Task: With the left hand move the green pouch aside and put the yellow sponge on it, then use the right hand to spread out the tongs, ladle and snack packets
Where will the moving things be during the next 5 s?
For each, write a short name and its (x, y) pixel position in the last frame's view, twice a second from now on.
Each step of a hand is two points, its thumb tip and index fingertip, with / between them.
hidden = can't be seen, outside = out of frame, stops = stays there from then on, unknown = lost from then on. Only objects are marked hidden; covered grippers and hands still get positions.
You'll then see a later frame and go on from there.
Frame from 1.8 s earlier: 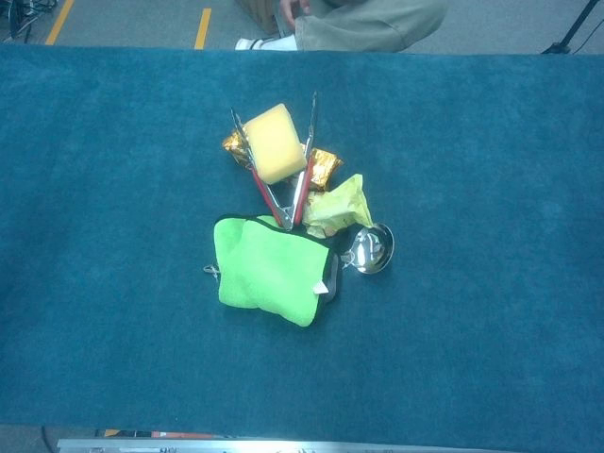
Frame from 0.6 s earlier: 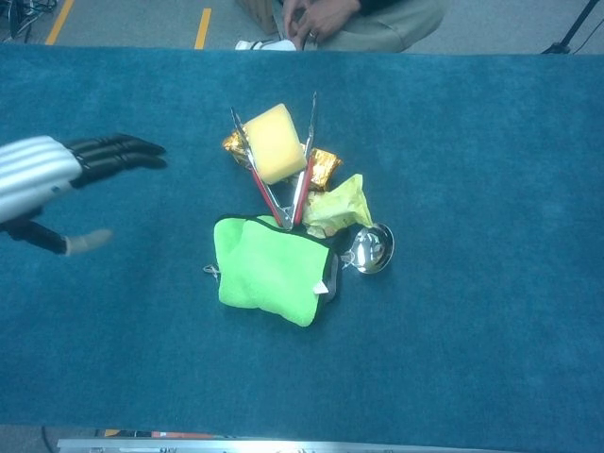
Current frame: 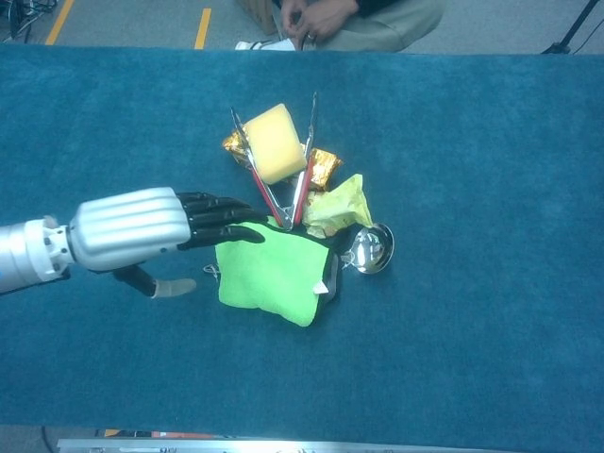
green cloth pouch: (275, 270) (275, 270) (276, 271) (275, 277) (250, 268) (202, 237) (145, 186) (101, 168) (74, 173) (77, 194) (77, 194)
yellow sponge: (275, 143) (275, 143) (275, 143) (275, 147) (273, 155) (264, 160) (255, 167) stops
red-handled metal tongs: (280, 168) (280, 168) (280, 168) (278, 174) (274, 178) (260, 176) (243, 180) stops
left robot hand: (196, 284)/(265, 240) (221, 290)/(286, 251) (232, 293)/(293, 254) (244, 292)/(273, 278) (220, 275)/(242, 260) (171, 240)/(193, 223) (123, 189)/(140, 170) (83, 173)/(98, 153) (61, 174)/(80, 149) (77, 166)/(108, 97) (139, 181)/(171, 111)
human hand on the left: (301, 22)/(292, 36) (298, 24)/(289, 39) (282, 36)/(274, 41) (277, 30)/(271, 37) (276, 29)/(270, 36) (279, 28)/(274, 35) (276, 28)/(272, 36) (279, 26)/(275, 34) (283, 25)/(279, 32) (282, 26)/(278, 34) (261, 33)/(253, 39)
human hand on the right: (296, 27)/(297, 47) (294, 27)/(294, 47) (293, 27)/(293, 47) (291, 28)/(290, 47) (291, 28)/(290, 47) (291, 28)/(290, 47) (291, 28)/(290, 47) (287, 20)/(286, 37) (285, 16)/(283, 30) (286, 19)/(284, 30) (288, 22)/(287, 33)

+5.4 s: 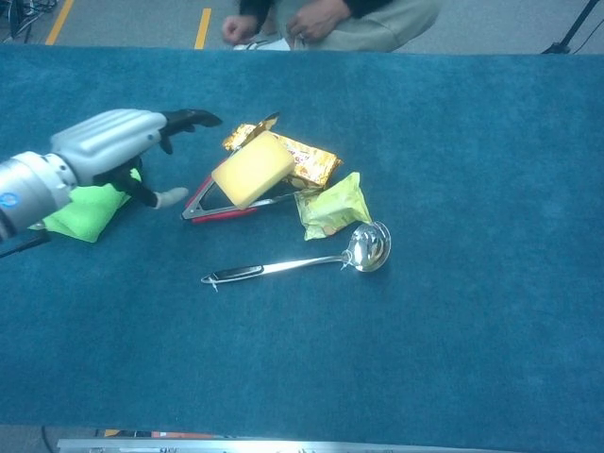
yellow sponge: (253, 169) (253, 169) (254, 168) (256, 167) (254, 159) (244, 156) (220, 149) (154, 148) (84, 165) (66, 179) (65, 179)
left robot hand: (188, 193)/(222, 122) (241, 197)/(263, 124) (262, 199)/(277, 127) (260, 199)/(277, 125) (252, 187)/(267, 109) (242, 172)/(255, 92) (217, 158)/(230, 74) (150, 158)/(162, 72) (72, 178)/(87, 93) (31, 185)/(45, 104) (5, 147)/(0, 71)
human hand on the right: (289, 24)/(290, 35) (296, 29)/(297, 40) (297, 33)/(297, 45) (291, 31)/(291, 44) (287, 33)/(287, 45) (284, 33)/(285, 46) (281, 32)/(282, 45) (278, 31)/(280, 45) stops

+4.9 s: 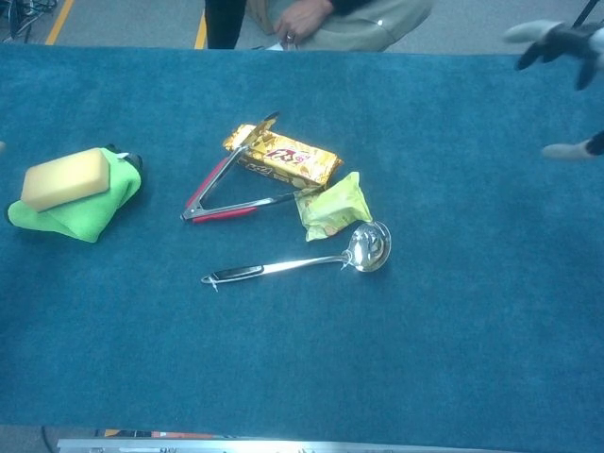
red-handled metal tongs: (240, 181) (240, 181) (240, 181) (240, 181) (240, 181) (240, 181) (255, 188) (257, 189) (261, 187) (266, 196) (270, 217)
yellow-green snack packet: (333, 207) (333, 207) (333, 207) (333, 207) (333, 207) (333, 207) (343, 214) stops
left robot hand: (5, 147)/(0, 71) outside outside outside outside outside outside outside outside outside (0, 210)/(7, 112)
right robot hand: (543, 152)/(503, 37) (452, 182)/(385, 95) (397, 196)/(327, 122) (351, 205)/(295, 144) (308, 216)/(272, 174) (292, 221)/(267, 192) (290, 221)/(284, 207) (289, 220)/(286, 208) (293, 219)/(293, 208) (303, 219)/(306, 206) (315, 238)/(319, 224)

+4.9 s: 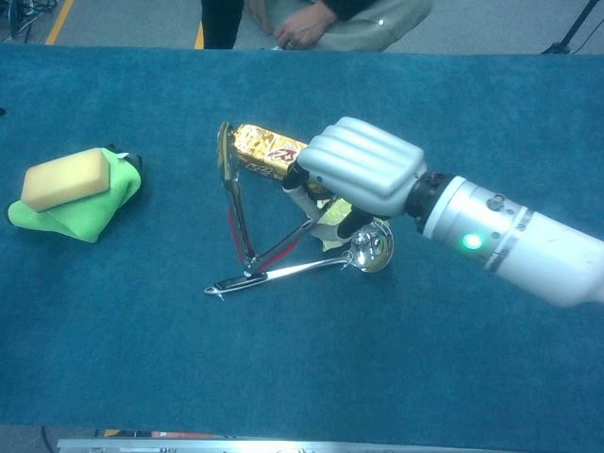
red-handled metal tongs: (264, 212) (293, 236) (326, 265) (345, 290) (345, 290) (345, 290) (345, 290) (347, 293) (355, 304) stops
steel ladle: (316, 263) (316, 263) (316, 263) (318, 261) (318, 261) (318, 261) (318, 261) (319, 260) (322, 252) stops
left robot hand: (0, 210)/(6, 111) (0, 211)/(12, 112) (0, 214)/(19, 113) (5, 218)/(24, 115) (5, 222)/(24, 121) (3, 226)/(24, 126) (0, 226)/(15, 126) (0, 227)/(12, 129) (0, 230)/(16, 132) (0, 230)/(15, 132) (0, 232)/(11, 134)
right robot hand: (312, 231)/(316, 218) (325, 266)/(332, 250) (358, 295)/(347, 277) (367, 262)/(294, 185) (388, 181)/(328, 107) (382, 187)/(322, 122) (364, 199)/(304, 137) (367, 223)/(303, 165) (387, 236)/(319, 178) (375, 217)/(311, 153) (363, 229)/(299, 175)
human hand on the right: (275, 33)/(280, 46) (275, 33)/(280, 46) (276, 34)/(280, 46) (276, 33)/(280, 45) (275, 25)/(281, 38) (275, 8)/(280, 18) (268, 3)/(268, 13) (292, 3)/(292, 16) (299, 4)/(296, 23) stops

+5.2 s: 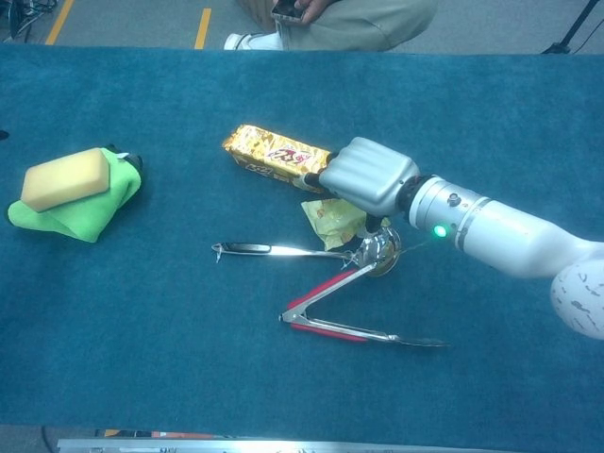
yellow-green snack packet: (343, 215) (350, 217) (372, 180) (377, 141) (378, 140) (384, 160) (384, 160) (384, 160) (380, 159) (362, 149) (345, 131)
right robot hand: (358, 233)/(294, 183) (360, 230)/(338, 208) (378, 192)/(360, 165) (381, 150)/(367, 120) (373, 133)/(359, 97) (367, 127)/(350, 81) (410, 159)/(384, 114) (434, 193)/(398, 147) (442, 216)/(401, 171) (409, 196)/(379, 156) (388, 171)/(363, 120)

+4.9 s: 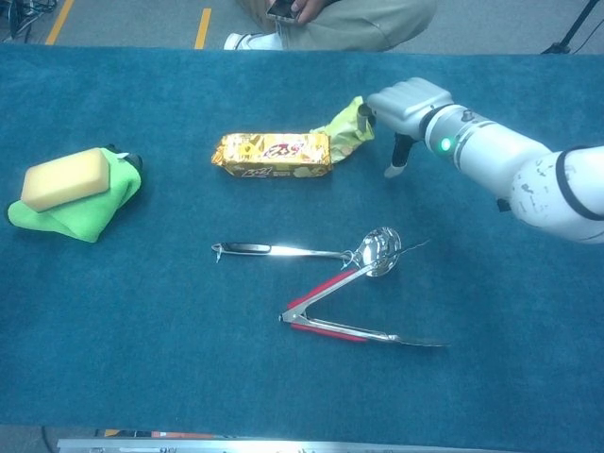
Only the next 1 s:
right robot hand: (386, 175)/(362, 129) (396, 156)/(363, 82) (473, 129)/(450, 30)

